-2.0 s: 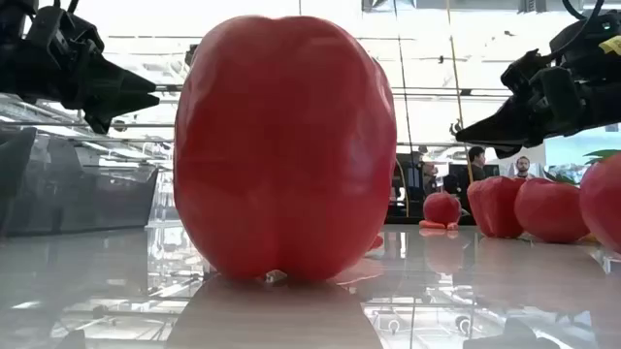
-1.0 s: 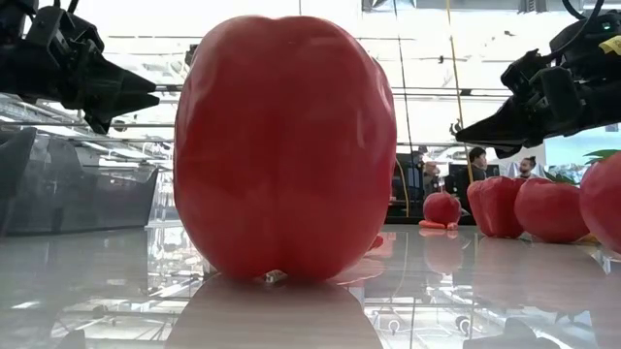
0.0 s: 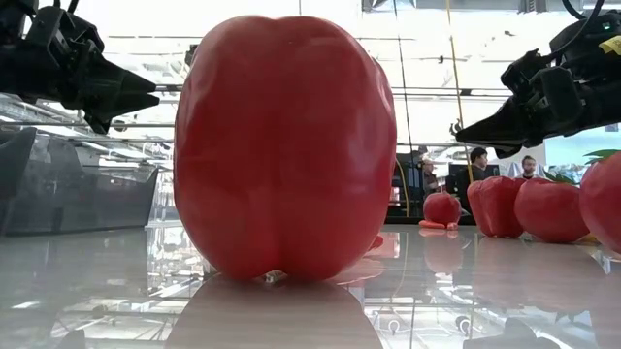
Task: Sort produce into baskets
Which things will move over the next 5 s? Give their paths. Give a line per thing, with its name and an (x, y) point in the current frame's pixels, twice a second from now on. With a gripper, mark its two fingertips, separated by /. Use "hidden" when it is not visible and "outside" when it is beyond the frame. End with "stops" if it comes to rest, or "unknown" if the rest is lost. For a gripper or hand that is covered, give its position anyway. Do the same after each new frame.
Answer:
robot's left gripper: (157, 102)/(153, 90) (157, 102)/(153, 90) (157, 102)/(153, 90) (160, 90)/(157, 74) (165, 22)/(161, 5) outside outside (312, 32)/(308, 20) (318, 123)/(307, 120) (314, 168)/(308, 167) (308, 188)/(303, 189)
robot's right gripper: (455, 138)/(454, 138) (455, 138)/(454, 138) (454, 136)/(454, 136) (451, 120)/(451, 120) (439, 47)/(437, 52) outside outside/(422, 1) outside/(464, 33) (483, 12)/(469, 44) (476, 17)/(461, 47) (476, 17)/(461, 47)

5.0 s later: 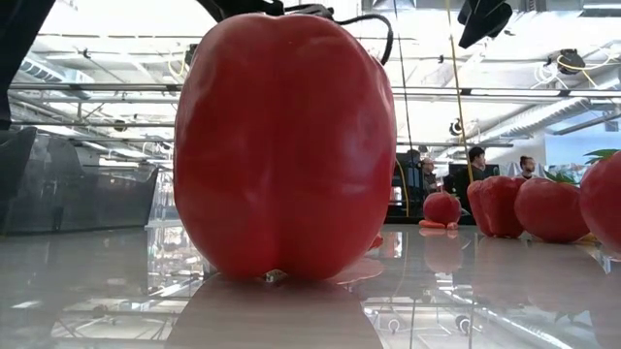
robot's left gripper: (308, 188)/(303, 189) (304, 203)/(297, 206) (288, 165)/(284, 161) (287, 170)/(280, 170) (281, 207)/(270, 211) (280, 211)/(271, 215) (262, 176)/(255, 174) (227, 133)/(230, 128) (179, 161)/(188, 157) (172, 176)/(188, 175) (159, 180)/(175, 183)
robot's right gripper: (476, 17)/(461, 47) (479, 28)/(464, 56) (466, 21)/(451, 50) (465, 20)/(449, 49) (465, 20)/(450, 49) (463, 23)/(449, 51) (449, 26)/(439, 50) (407, 31)/(405, 53) (337, 62)/(345, 79) (325, 76)/(337, 90) (326, 76)/(337, 90)

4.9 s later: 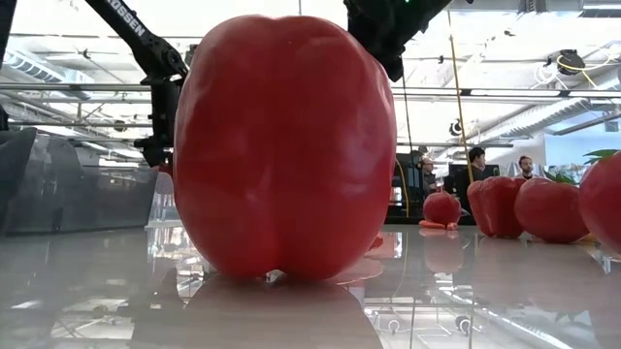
red tomato with green leaves: (553, 210) (553, 210) (553, 210) (553, 210) (553, 210) (553, 210) (553, 210) (553, 210) (553, 210) (554, 211) (519, 153)
round red fruit: (171, 177) (161, 180) (157, 190) (155, 203) stops
robot's left gripper: (162, 181)/(177, 183) (154, 180)/(171, 184) (152, 184)/(172, 188) (164, 163)/(182, 165) (223, 126)/(234, 116) (262, 98)/(268, 79) (263, 97)/(267, 77) (263, 97)/(266, 77) (266, 84)/(271, 61) (241, 68)/(248, 43) (231, 53)/(237, 26)
robot's right gripper: (326, 76)/(337, 90) (327, 78)/(339, 92) (327, 78)/(339, 92) (348, 76)/(358, 89) (441, 105)/(460, 114) (482, 79)/(506, 95) (489, 111)/(535, 123) (509, 178)/(564, 182) (522, 210)/(580, 211) (534, 216)/(586, 217) (513, 170)/(555, 181)

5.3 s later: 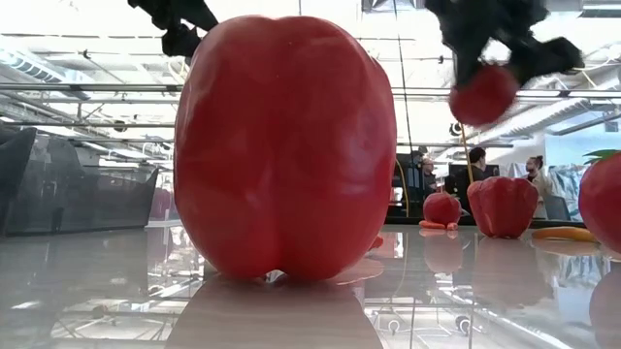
red tomato with green leaves: (483, 94) hidden hidden hidden (189, 128) (185, 130) hidden hidden hidden hidden hidden
robot's left gripper: (219, 62)/(224, 37) (203, 85)/(207, 62) (189, 79)/(195, 48) (167, 83)/(174, 53) (166, 83)/(173, 53) (180, 58)/(192, 31) (201, 58)/(217, 27) (228, 55)/(235, 18) (253, 53)/(256, 14) (264, 47)/(266, 7) (265, 41)/(266, 5)
robot's right gripper: (458, 89)/(492, 109) (340, 92)/(364, 112) (247, 106)/(265, 124) (190, 113)/(208, 131) (168, 119)/(189, 137) (172, 113)/(192, 129) (217, 76)/(232, 86) (257, 38)/(269, 49) (253, 32)/(266, 44) (253, 28)/(265, 40) (251, 26)/(264, 38)

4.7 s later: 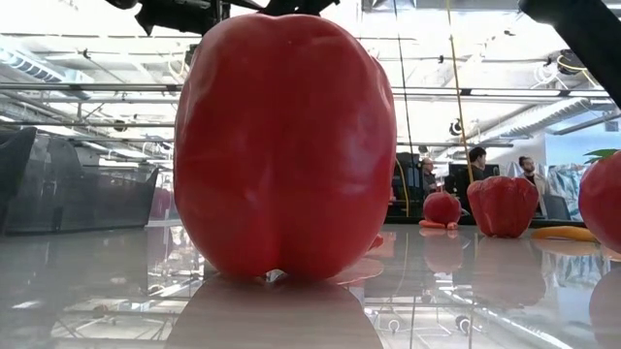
red tomato with green leaves: hidden hidden hidden hidden (161, 160) (148, 170) (135, 187) (132, 198) (131, 205) stops
robot's left gripper: (265, 45)/(266, 5) (265, 40)/(265, 5) (260, 59)/(263, 25) (227, 110)/(238, 89) (174, 142)/(187, 140) (141, 173)/(155, 175) (134, 175)/(150, 180) (134, 171)/(149, 177) (194, 125)/(212, 117) (231, 106)/(248, 91) (232, 106)/(249, 90)
robot's right gripper: (251, 26)/(264, 38) (250, 24)/(262, 36) (248, 27)/(263, 43) (284, 64)/(296, 79) (315, 82)/(325, 97) (332, 90)/(341, 103) (338, 93)/(347, 107) (354, 99)/(362, 112) (383, 95)/(398, 106) (409, 158)/(440, 163) (420, 192)/(455, 193)

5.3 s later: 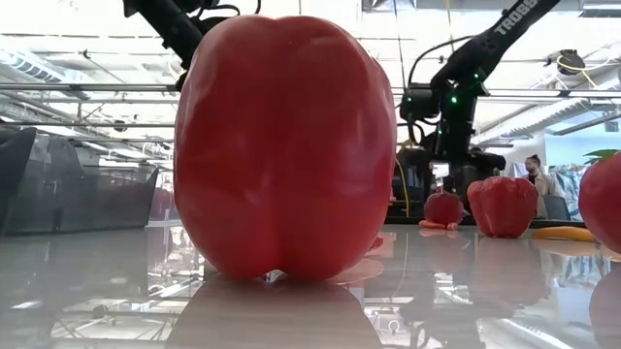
red apple: (443, 209) hidden hidden hidden hidden (184, 142) (176, 147) (166, 151) (167, 155) (168, 179) (168, 198)
robot's left gripper: (232, 106)/(249, 90) (231, 106)/(249, 91) (221, 114)/(238, 100) (183, 123)/(198, 115) (144, 112)/(163, 109) (135, 93)/(151, 86) (134, 90)/(150, 81) stops
robot's right gripper: (425, 204)/(462, 206) (431, 212)/(464, 214) (402, 181)/(429, 186) (336, 124)/(358, 139) (265, 114)/(286, 133) (187, 120)/(209, 140) (160, 136)/(184, 156) (152, 136)/(177, 154) (155, 138)/(179, 156) (149, 134)/(178, 156) (161, 135)/(191, 155)

